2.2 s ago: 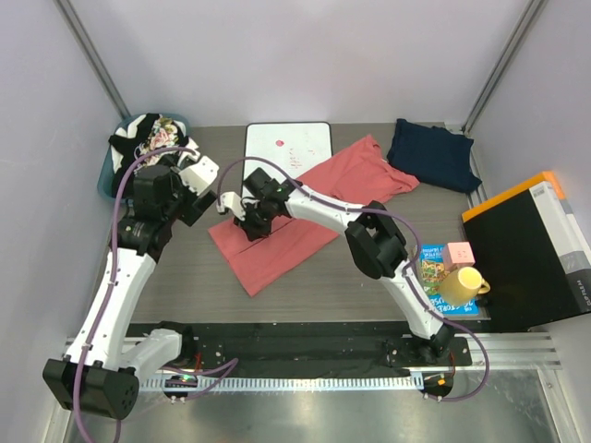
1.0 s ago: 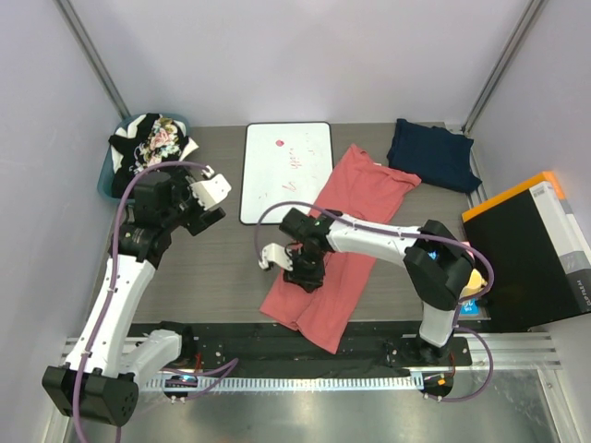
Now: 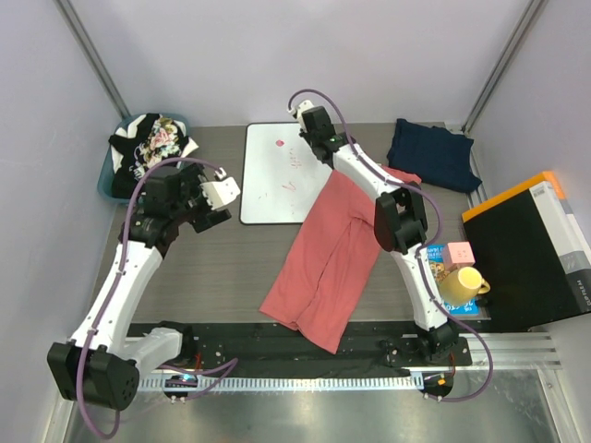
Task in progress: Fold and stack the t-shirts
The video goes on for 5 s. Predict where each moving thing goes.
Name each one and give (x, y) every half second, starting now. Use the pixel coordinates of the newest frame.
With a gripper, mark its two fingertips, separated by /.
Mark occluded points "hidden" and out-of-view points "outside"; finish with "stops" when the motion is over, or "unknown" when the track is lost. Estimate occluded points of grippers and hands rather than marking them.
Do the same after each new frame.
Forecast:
red t-shirt: (336, 246) (336, 246) (335, 246) (330, 245) (322, 245) stops
whiteboard: (286, 173) (286, 173) (286, 173) (281, 174) (268, 176) (260, 178) stops
robot's left gripper: (196, 179)/(214, 210) (201, 179)/(218, 211) (203, 180)/(220, 212) (203, 181)/(219, 213) (204, 180)/(220, 212) (207, 185)/(223, 217) (257, 211)/(257, 211) (304, 175)/(304, 175) (304, 190)/(304, 190) (293, 186)/(293, 186) (292, 182)/(292, 182)
robot's right gripper: (325, 144)/(329, 141) (355, 160)/(355, 160) (346, 165)/(346, 165) (335, 162)/(335, 162) (311, 163)/(311, 163) (312, 162)/(320, 155) (371, 121)/(371, 121) (395, 131)/(395, 131) (402, 127)/(402, 127) (401, 127)/(401, 127) (376, 155)/(376, 155)

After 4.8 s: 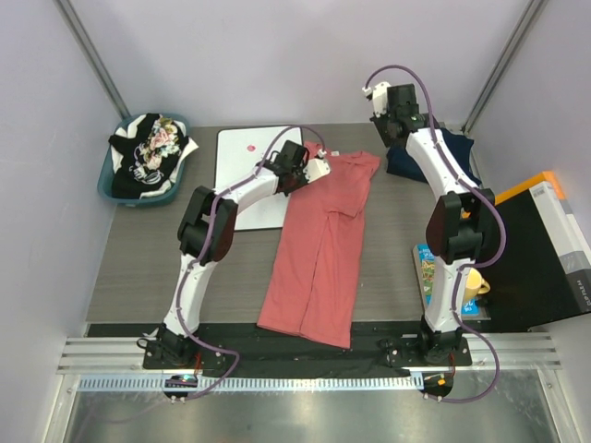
red t-shirt: (319, 245) (319, 245) (319, 245) (327, 210) stops
robot's left gripper: (291, 184)/(291, 184) (288, 180)/(288, 180) (268, 174)/(268, 174) (257, 180)/(257, 180) (250, 192)/(252, 197) (261, 242)/(257, 275) (281, 265)/(265, 292) (293, 261)/(275, 287) (296, 263)/(279, 285) (292, 279)/(285, 286) (294, 280)/(293, 280)
robot's right gripper: (388, 138)/(388, 138) (351, 179)/(351, 179) (341, 183)/(341, 183) (338, 151)/(338, 151) (347, 146)/(362, 131) (378, 257)/(375, 226) (384, 290)/(371, 265) (379, 300)/(364, 277) (368, 290)/(355, 269) (365, 287)/(356, 269) (364, 283)/(364, 283)

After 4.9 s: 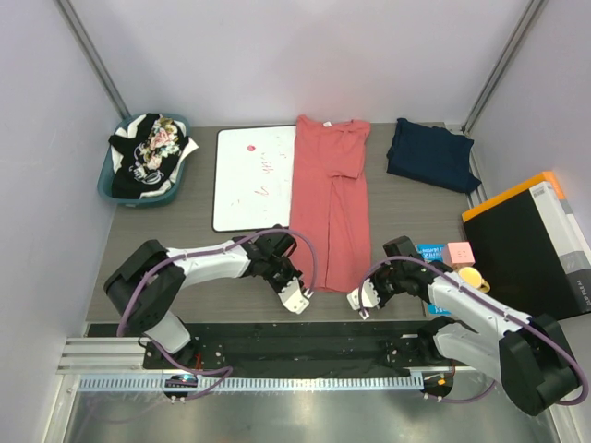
red t-shirt: (329, 206) (330, 217) (331, 229) (331, 216) (331, 213) stops
robot's left gripper: (295, 280)/(295, 280) (290, 272)/(290, 273) (285, 292)/(285, 292) (287, 258)/(286, 258) (295, 232)/(295, 232) (299, 222)/(298, 223) (300, 211)/(300, 212) (298, 183)/(296, 206) (293, 221)/(287, 244) (298, 249)/(291, 270) (299, 251)/(297, 259)
robot's right gripper: (364, 284)/(364, 283) (363, 272)/(363, 272) (366, 299)/(366, 299) (356, 266)/(356, 266) (360, 243)/(360, 243) (364, 235)/(364, 235) (365, 228)/(365, 228) (374, 203)/(384, 181) (361, 257)/(360, 233) (362, 280)/(360, 257) (358, 271)/(358, 256)

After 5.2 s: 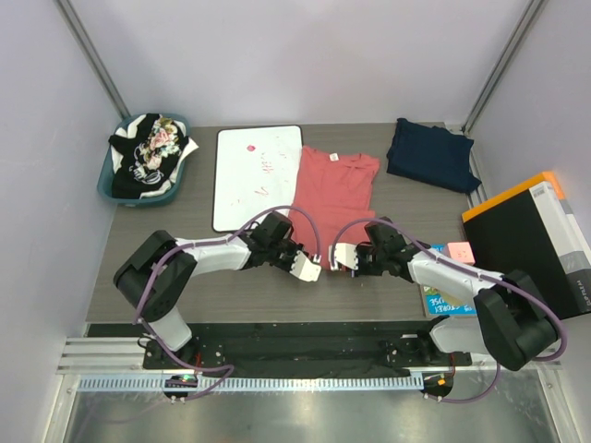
red t-shirt: (331, 210) (326, 226) (324, 245) (321, 252) (321, 251) (322, 250) (322, 250) (322, 250) (324, 250) (326, 251) (334, 238)
robot's left gripper: (298, 256)/(297, 257) (289, 271)/(289, 272) (280, 286)/(279, 287) (287, 242)/(287, 242) (293, 206)/(289, 226) (287, 179)/(290, 206) (294, 219)/(284, 248) (303, 223)/(292, 252) (308, 225)/(297, 253) (312, 220)/(304, 249) (316, 219)/(310, 249)
robot's right gripper: (358, 265)/(358, 263) (360, 277)/(360, 277) (361, 286)/(361, 286) (360, 255)/(360, 254) (366, 228)/(369, 214) (370, 216)/(390, 193) (348, 250)/(365, 254) (356, 253)/(373, 260) (362, 255)/(380, 264) (351, 243)/(367, 254) (344, 248)/(349, 252)

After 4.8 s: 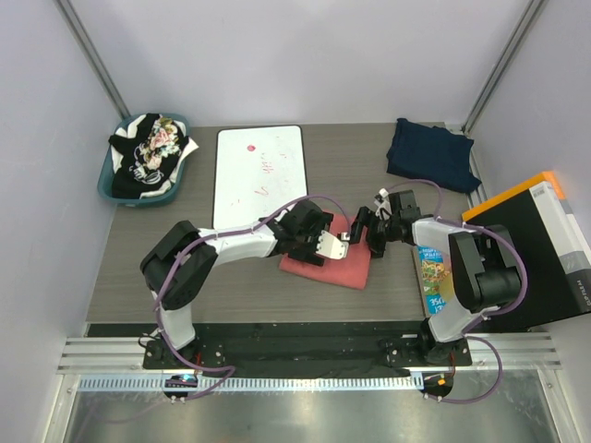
red t-shirt: (328, 251) (343, 215) (359, 181) (374, 162) (384, 142) (404, 133) (418, 144) (419, 151) stops
robot's left gripper: (314, 219)/(308, 249) (314, 216)/(308, 246) (290, 209)/(287, 241) (275, 216)/(269, 248) stops
robot's right gripper: (339, 244)/(354, 254) (352, 238)/(353, 239) (373, 174)/(374, 174) (389, 152)/(390, 151) (396, 130)/(398, 130) (418, 122)/(420, 122) (442, 135)/(449, 133) (462, 141)/(485, 134) (427, 184)/(445, 171) (430, 190)/(444, 171) (441, 183)/(441, 181)

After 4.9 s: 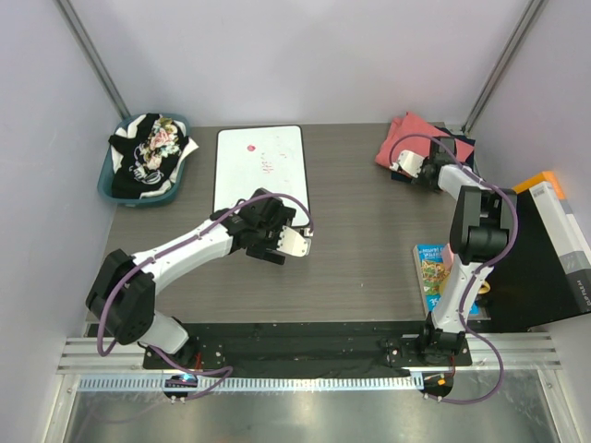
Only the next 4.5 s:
red t-shirt: (421, 148) (421, 147) (422, 146) (423, 144) (426, 139) (431, 137) (435, 140) (438, 143) (440, 147) (441, 149)
robot's right gripper: (440, 183)/(441, 181) (435, 197)/(442, 179) (444, 185)/(446, 181) (450, 169)/(450, 169) (459, 139)/(459, 139) (467, 142)/(467, 142) (480, 140)/(480, 140) (484, 152)/(486, 146) (466, 175)/(482, 150) (443, 144)/(443, 144)

